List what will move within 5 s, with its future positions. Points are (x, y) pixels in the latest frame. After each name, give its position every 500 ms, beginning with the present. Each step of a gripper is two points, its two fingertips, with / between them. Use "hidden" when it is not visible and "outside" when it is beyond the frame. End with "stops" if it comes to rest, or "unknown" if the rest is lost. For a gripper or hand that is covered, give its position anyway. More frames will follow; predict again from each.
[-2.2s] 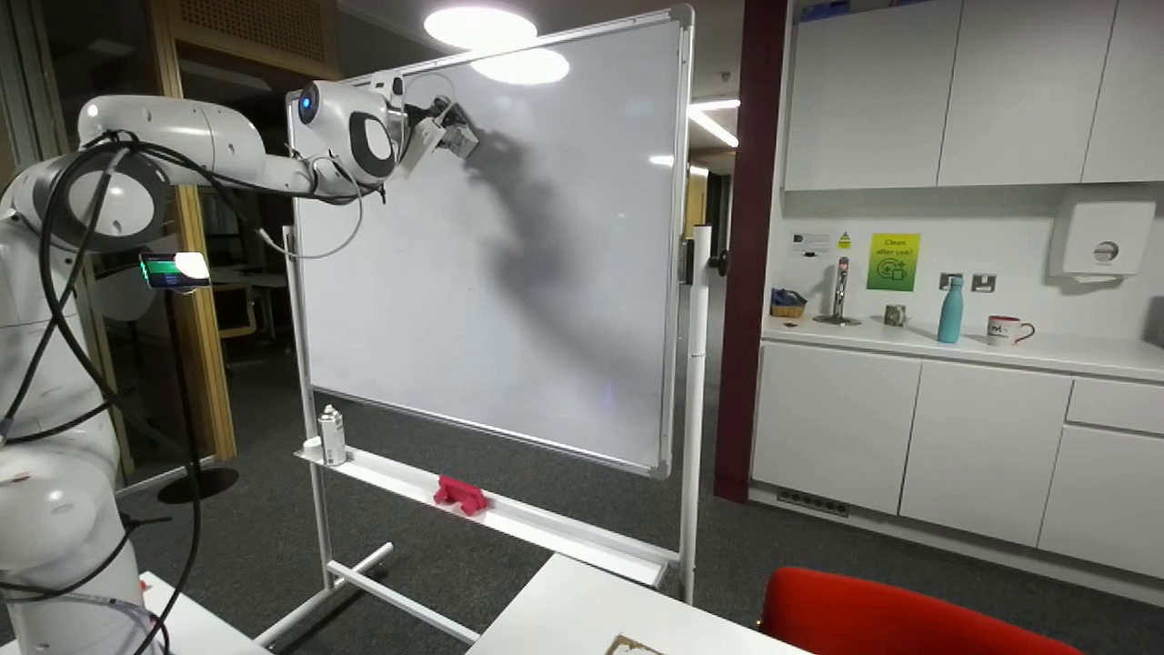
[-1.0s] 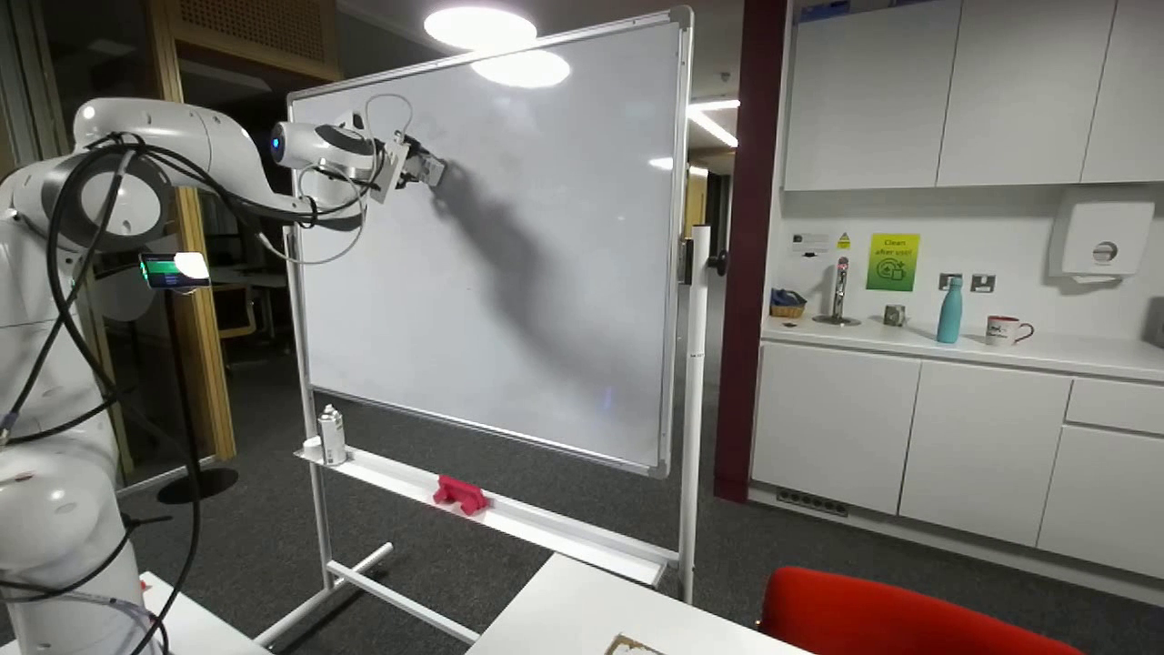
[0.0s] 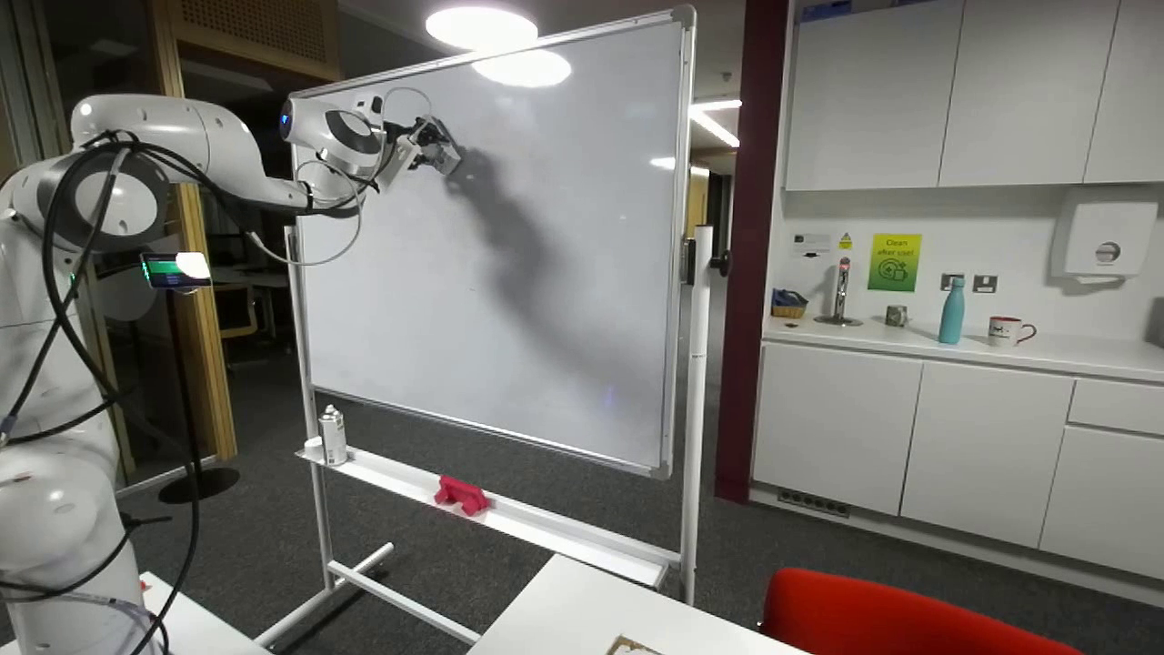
grey whiteboard eraser: (442, 156) (436, 163) (431, 169) (426, 174) (432, 157) (437, 140) (434, 143) (411, 181) (388, 207) (380, 195) (404, 172)
gripper: (450, 143)/(438, 159) (465, 134)/(453, 150) (446, 146)/(435, 163) (430, 162)/(420, 179) (429, 157)/(418, 174) (443, 123)/(430, 138) (445, 126)/(433, 142) (416, 168)/(405, 185) (389, 201)/(379, 219) (382, 182)/(372, 200) (410, 157)/(401, 176)

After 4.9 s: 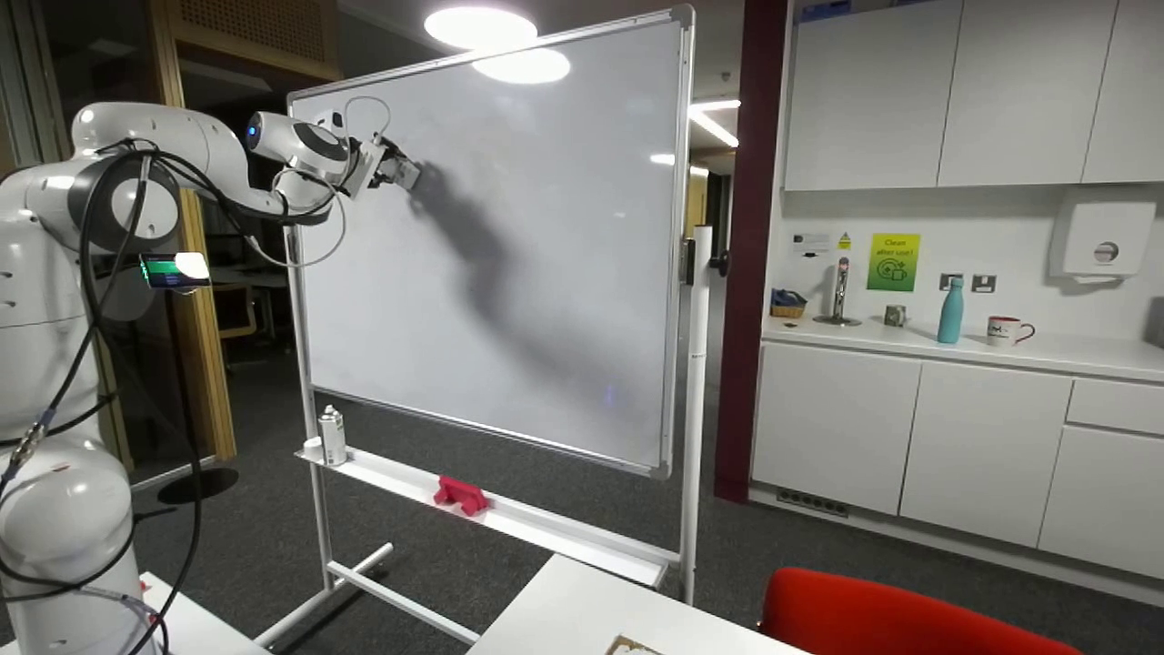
grey whiteboard eraser: (404, 173) (409, 168) (408, 179) (408, 192) (406, 172) (404, 144) (406, 162) (408, 184) (406, 195) (397, 173) (400, 154)
gripper: (407, 159)/(398, 178) (412, 155)/(403, 173) (410, 168)/(403, 188) (410, 183)/(403, 203) (408, 177)/(400, 197) (409, 129)/(400, 149) (419, 138)/(411, 158) (414, 175)/(409, 196) (411, 186)/(405, 206) (397, 159)/(391, 179) (404, 143)/(398, 164)

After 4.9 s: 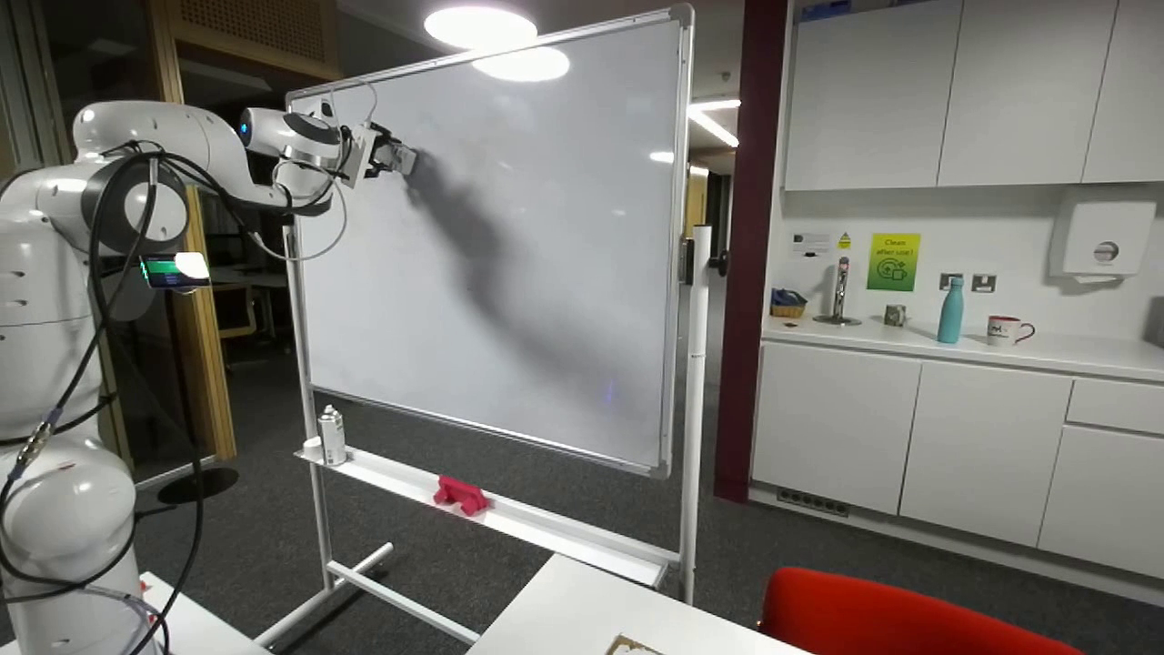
grey whiteboard eraser: (398, 158) (403, 143) (407, 142) (404, 163) (402, 179) (402, 173) (410, 149) (413, 159) (414, 179) (410, 201) (396, 207)
gripper: (402, 145)/(395, 166) (406, 129)/(399, 149) (409, 123)/(402, 144) (407, 151)/(401, 171) (405, 168)/(398, 188) (406, 160)/(398, 180) (416, 134)/(408, 154) (419, 141)/(411, 161) (418, 170)/(410, 190) (416, 187)/(408, 206) (397, 197)/(388, 216)

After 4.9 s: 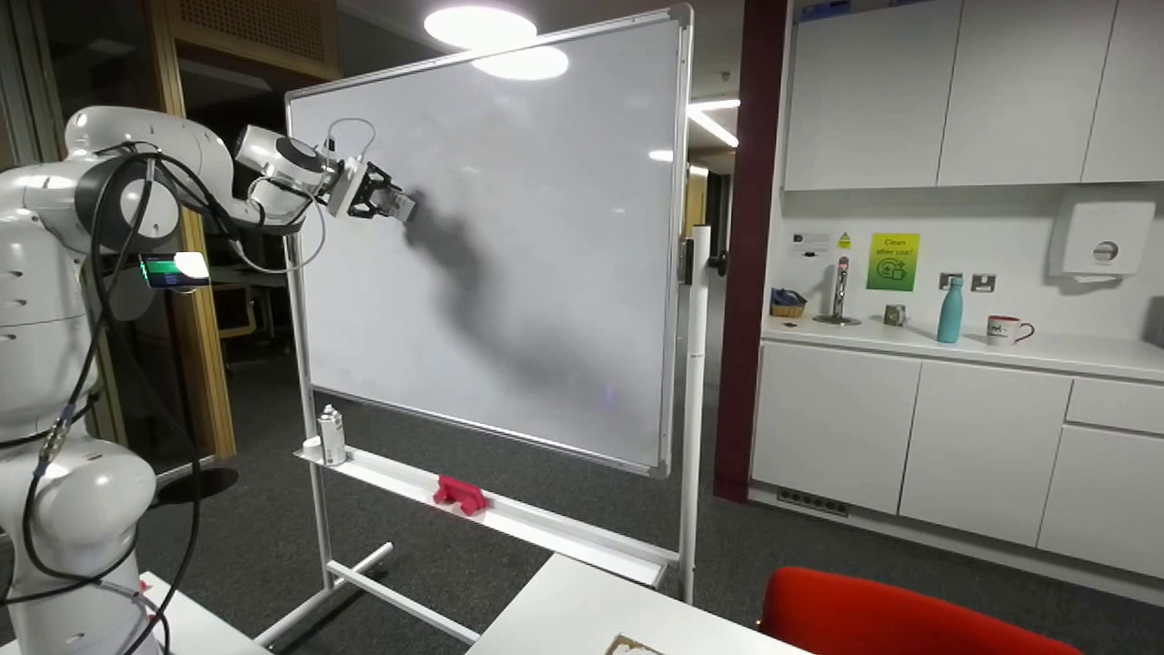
grey whiteboard eraser: (398, 206) (382, 215) (382, 214) (382, 204) (382, 189) (383, 182) (383, 163) (384, 159) (378, 168) (367, 181) (358, 188)
gripper: (402, 194)/(393, 213) (386, 203)/(376, 221) (386, 204)/(376, 223) (385, 192)/(378, 211) (386, 176)/(380, 197) (387, 172)/(382, 193) (386, 146)/(382, 167) (387, 144)/(384, 165) (378, 159)/(376, 181) (362, 178)/(359, 199) (360, 178)/(357, 199)

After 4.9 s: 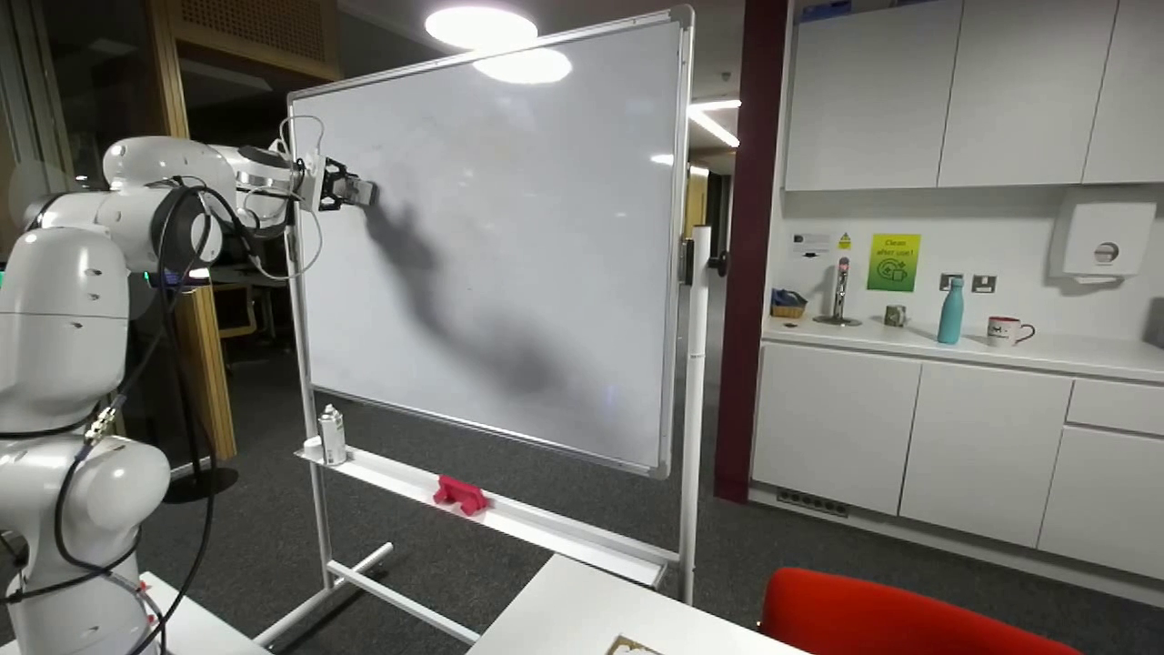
grey whiteboard eraser: (358, 191) (358, 169) (358, 147) (361, 143) (363, 152) (365, 161) (364, 174) (362, 166) (371, 151) (369, 160) (358, 182)
gripper: (360, 180)/(357, 200) (358, 153)/(355, 174) (360, 134)/(358, 155) (362, 118)/(361, 140) (368, 135)/(366, 156) (366, 149)/(364, 170) (364, 163)/(362, 184) (365, 153)/(361, 173) (374, 138)/(368, 158) (372, 146)/(367, 166) (363, 174)/(357, 193)

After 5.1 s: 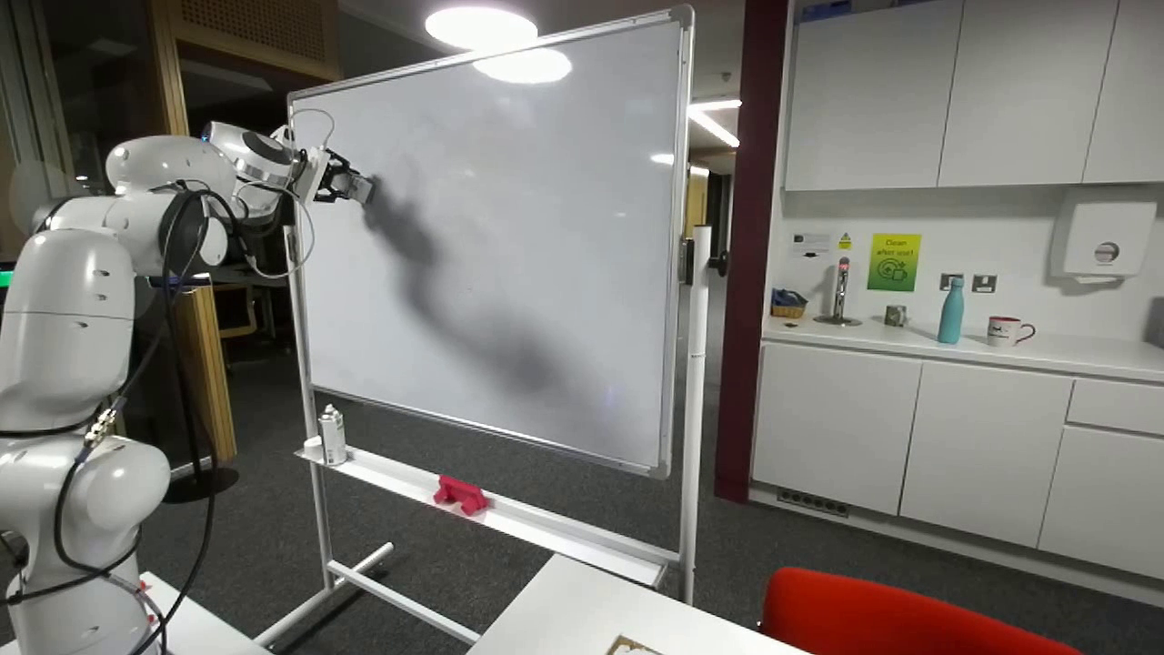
grey whiteboard eraser: (355, 187) (361, 171) (366, 155) (367, 155) (366, 168) (364, 180) (361, 179) (359, 168) (357, 161) (360, 165) (365, 176)
gripper: (361, 176)/(354, 195) (365, 163)/(354, 180) (374, 140)/(364, 158) (375, 142)/(366, 160) (372, 161)/(362, 179) (370, 170)/(360, 188) (367, 167)/(358, 185) (365, 157)/(356, 175) (363, 148)/(355, 167) (367, 153)/(359, 171) (370, 164)/(362, 183)

